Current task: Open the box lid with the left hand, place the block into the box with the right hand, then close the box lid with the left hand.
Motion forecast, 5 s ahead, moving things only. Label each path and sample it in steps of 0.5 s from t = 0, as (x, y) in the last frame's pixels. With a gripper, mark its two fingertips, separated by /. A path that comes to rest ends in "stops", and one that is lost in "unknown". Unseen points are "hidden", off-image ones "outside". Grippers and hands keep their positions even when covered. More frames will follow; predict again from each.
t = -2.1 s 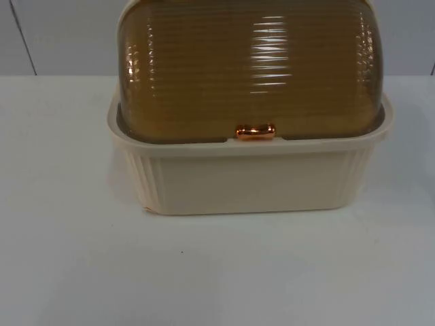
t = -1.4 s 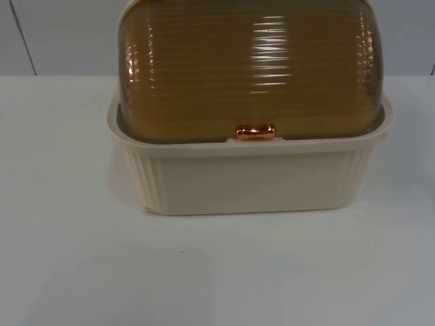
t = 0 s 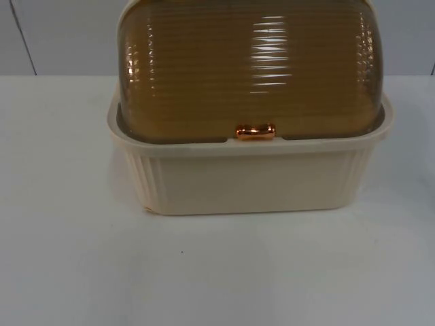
robot's left gripper: outside outside outside outside outside/(239, 19) (274, 75)/(271, 163) (272, 126)/(269, 192) (284, 150)/(284, 151) (249, 130)/(249, 130) (266, 170)/(266, 170) (263, 174)/(263, 174)

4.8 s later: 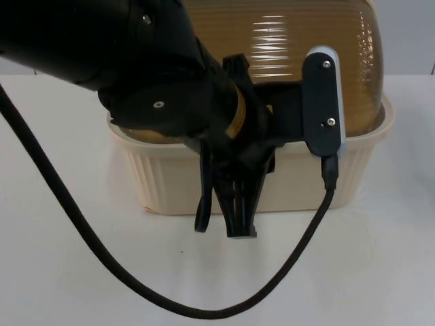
translucent amber box lid: (250, 70) (250, 70) (250, 70) (250, 69) (250, 68) (250, 68) (250, 61) (248, 32) (248, 24) stops
robot's left gripper: (265, 176)/(265, 176) (263, 155)/(263, 155) (255, 159)/(255, 159) (251, 157)/(251, 157) (252, 156)/(252, 157) (256, 146)/(256, 146) (249, 139)/(249, 139) (246, 84)/(246, 84) (214, 24)/(214, 24) (207, 21)/(207, 21) outside

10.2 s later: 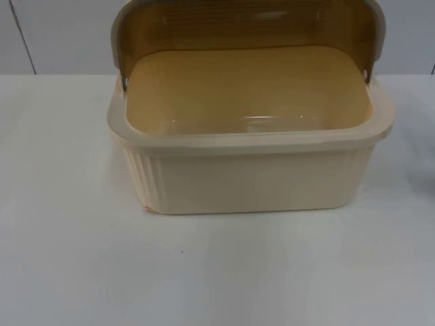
red block: hidden hidden hidden hidden hidden hidden (264, 85) (247, 93) (243, 94) (253, 130) (234, 136)
robot's right gripper: outside outside outside outside outside (234, 11)/outside (257, 80)/(288, 70) (238, 95)/(268, 87) (236, 94)/(265, 85) (230, 95)/(270, 83) (223, 99)/(277, 84)

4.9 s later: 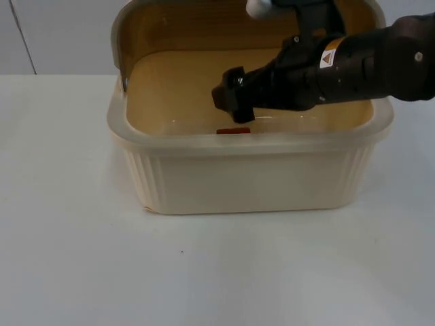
robot's right gripper: (223, 97)/(276, 82) (233, 84)/(289, 68) outside outside outside stops

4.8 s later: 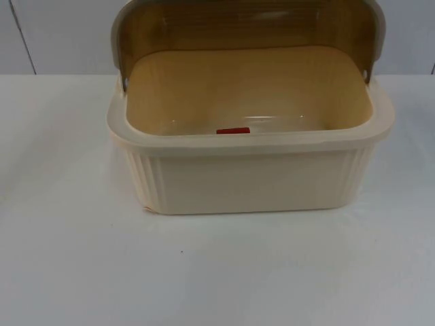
translucent amber box lid: (248, 22) (248, 22) (248, 19) (248, 20) (248, 36) (249, 51) (249, 64) (249, 66) stops
robot's left gripper: outside outside outside (255, 0)/(255, 0) (264, 27)/(264, 27) (270, 83)/(270, 83) (264, 114)/(264, 114) outside outside outside outside

